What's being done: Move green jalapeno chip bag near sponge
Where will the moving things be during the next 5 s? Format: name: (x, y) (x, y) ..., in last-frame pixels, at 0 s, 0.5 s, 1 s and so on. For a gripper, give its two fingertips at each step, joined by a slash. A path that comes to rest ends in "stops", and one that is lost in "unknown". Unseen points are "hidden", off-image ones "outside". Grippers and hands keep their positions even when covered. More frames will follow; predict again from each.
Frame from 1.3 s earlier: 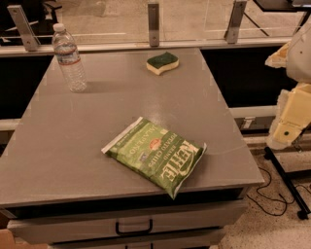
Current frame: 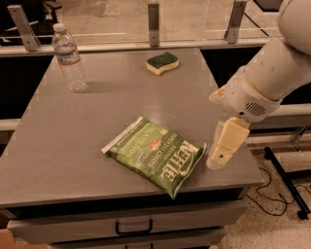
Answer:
green jalapeno chip bag: (156, 154) (154, 156) (153, 157) (152, 158) (166, 145) (192, 117) (192, 112) (204, 92) (215, 67) (213, 51) (209, 46)
robot gripper: (213, 164)/(211, 98) (198, 169)/(196, 115) (182, 173)/(181, 132) (172, 172)/(173, 146) (186, 144)/(187, 135) (207, 114)/(207, 107) (206, 106)/(207, 100) (217, 88)/(218, 82) (225, 61)/(226, 56) (221, 44)/(221, 40) (215, 39)/(216, 35)

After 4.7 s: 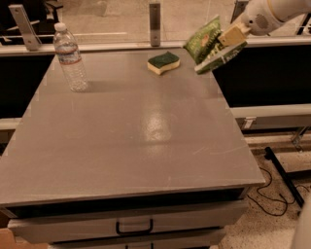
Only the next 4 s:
green jalapeno chip bag: (213, 46) (208, 46) (199, 49) (187, 56) (174, 60) (180, 66) (185, 72) stops
green and yellow sponge: (163, 63) (163, 63) (163, 63) (154, 64) (141, 65) stops
robot gripper: (219, 39)/(220, 35) (213, 39)/(213, 36) (203, 42)/(204, 39) (190, 49)/(191, 46) (176, 56)/(177, 53) (180, 56)/(180, 51) (183, 55)/(182, 50) (197, 53)/(202, 38) (223, 48)/(232, 21)

